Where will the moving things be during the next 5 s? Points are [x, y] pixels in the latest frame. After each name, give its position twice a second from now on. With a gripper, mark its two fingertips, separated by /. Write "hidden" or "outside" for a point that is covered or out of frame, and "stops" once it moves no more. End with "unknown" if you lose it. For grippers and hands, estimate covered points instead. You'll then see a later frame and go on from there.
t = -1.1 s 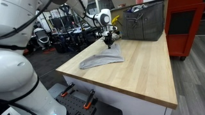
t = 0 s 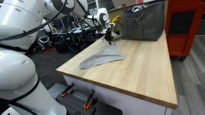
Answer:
gripper: [110, 44]/[110, 44] [113, 47]/[113, 47] [111, 46]/[111, 46] [111, 45]/[111, 45] [113, 45]/[112, 45] [117, 44]/[113, 43] [114, 40]/[108, 38] [107, 37]/[103, 35] [105, 36]/[103, 34] [108, 40]/[106, 38] [109, 42]/[107, 40]

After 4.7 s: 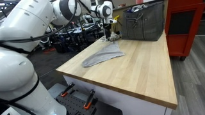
gripper: [109, 41]/[107, 39] [109, 43]/[107, 41] [111, 44]/[109, 42] [112, 46]/[110, 45] [113, 43]/[113, 43] [113, 47]/[113, 47] [114, 47]/[114, 47] [110, 49]/[110, 49] [102, 53]/[101, 53] [99, 57]/[99, 57] [99, 57]/[99, 57]

